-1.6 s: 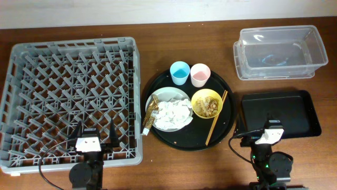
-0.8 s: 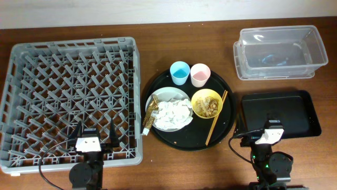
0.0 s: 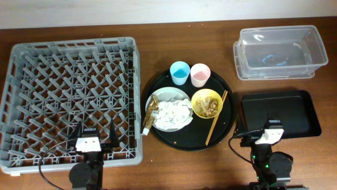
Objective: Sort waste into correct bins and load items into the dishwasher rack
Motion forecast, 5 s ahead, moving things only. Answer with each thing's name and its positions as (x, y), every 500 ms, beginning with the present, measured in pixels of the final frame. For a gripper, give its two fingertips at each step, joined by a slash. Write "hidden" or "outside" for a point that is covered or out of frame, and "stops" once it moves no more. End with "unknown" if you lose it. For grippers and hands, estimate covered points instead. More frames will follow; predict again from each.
robot's left gripper: (80, 122)/(109, 120) (80, 122)/(109, 120) (80, 122)/(109, 120) (80, 122)/(109, 120) (80, 122)/(109, 120) (113, 116)/(139, 133) (111, 108)/(137, 126) (120, 87)/(143, 94) (148, 88)/(176, 98) (160, 89)/(186, 101) (103, 80)/(133, 78)

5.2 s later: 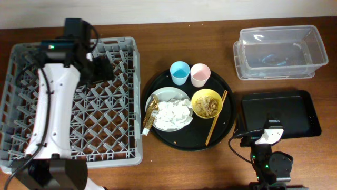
crumpled white napkin: (173, 114) (173, 114) (173, 114) (173, 114) (173, 114) (172, 114) (171, 115) (171, 115) (170, 115) (169, 113) (172, 103)
robot's left gripper: (79, 84)/(108, 75) (62, 96)/(87, 78) (50, 104)/(72, 82) stops
robot's right gripper: (240, 116)/(267, 115) (240, 115)/(267, 114) (227, 127)/(242, 111) (221, 108)/(244, 102) (166, 107)/(188, 97) (174, 109)/(187, 107) (178, 111)/(189, 111) (184, 112)/(184, 112) (175, 105)/(192, 104) (175, 115)/(185, 115) (182, 112)/(182, 112)

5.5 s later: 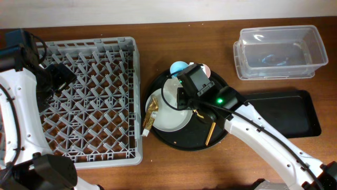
crumpled white napkin: (174, 92) (217, 62) (260, 31) (266, 41) (257, 56) (257, 56) (257, 56) (257, 56) (257, 56) (257, 56) hidden
gold snack wrapper: (150, 116) (150, 116) (150, 116) (150, 116) (150, 116) (150, 116) (150, 116) (150, 116) (151, 115) (152, 115) (180, 86)
robot's right gripper: (185, 95)/(185, 95) (190, 76)/(190, 76) (283, 25)/(283, 25) (259, 36)/(276, 48) (289, 46)/(315, 64) (276, 76)/(297, 98) (174, 94)/(191, 98) (146, 109)/(161, 114) (145, 113)/(157, 117) (150, 115)/(154, 116) (168, 91)/(168, 91)

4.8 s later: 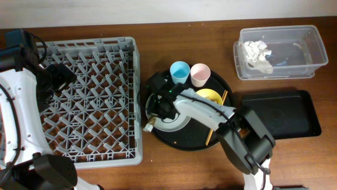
gold snack wrapper: (153, 115) (211, 59) (271, 48) (271, 65) stops
robot's left gripper: (50, 104)/(72, 82) (50, 104)/(72, 82) (50, 104)/(72, 82) (50, 104)/(72, 82) (50, 104)/(72, 82) (50, 104)/(72, 82) (50, 104)/(72, 82) (50, 103)/(72, 82) (117, 92)/(140, 81) (192, 96)/(211, 106) (206, 106)/(223, 118)
robot's right gripper: (155, 113)/(155, 113) (219, 50)/(219, 51) (276, 46)/(282, 57) (297, 36)/(308, 58) (329, 65)/outside outside stops

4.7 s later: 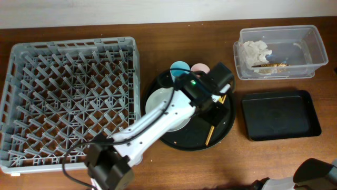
yellow bowl: (207, 103) (207, 103) (207, 103) (207, 103) (207, 103) (207, 103) (207, 103) (207, 103) (207, 103) (212, 103) (239, 98)
food scraps: hidden hidden hidden (207, 106) (207, 106) (207, 106) (207, 106) (207, 106) (207, 106) (212, 105) (239, 101)
robot's left gripper: (200, 106)/(219, 119) (205, 109)/(218, 119) (209, 111)/(219, 120) (207, 96)/(222, 109) (114, 56)/(143, 55) (64, 59)/(93, 50) stops
robot's right gripper: outside outside outside outside outside (336, 68)/outside (216, 79)/(239, 84) (179, 97)/(196, 96) (187, 103)/(197, 104) (193, 106)/(194, 106) (200, 96)/(200, 96)

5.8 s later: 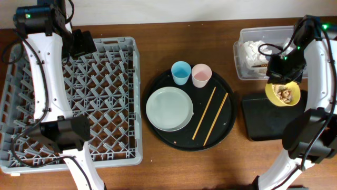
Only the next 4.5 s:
yellow bowl: (283, 92) (272, 102) (277, 106) (282, 101) (282, 101) (282, 99) (281, 103) (281, 98) (260, 103) (215, 104)
food scraps: (283, 93) (278, 105) (282, 118) (282, 121) stops
robot's right gripper: (269, 84)/(269, 84) (268, 92)/(268, 93) (285, 96)/(285, 97) (291, 93)/(291, 93) (293, 92)/(293, 92) (293, 91)/(293, 91) (291, 94)/(291, 94) (293, 93)/(293, 93) (260, 94)/(260, 94) (188, 102)/(188, 102)

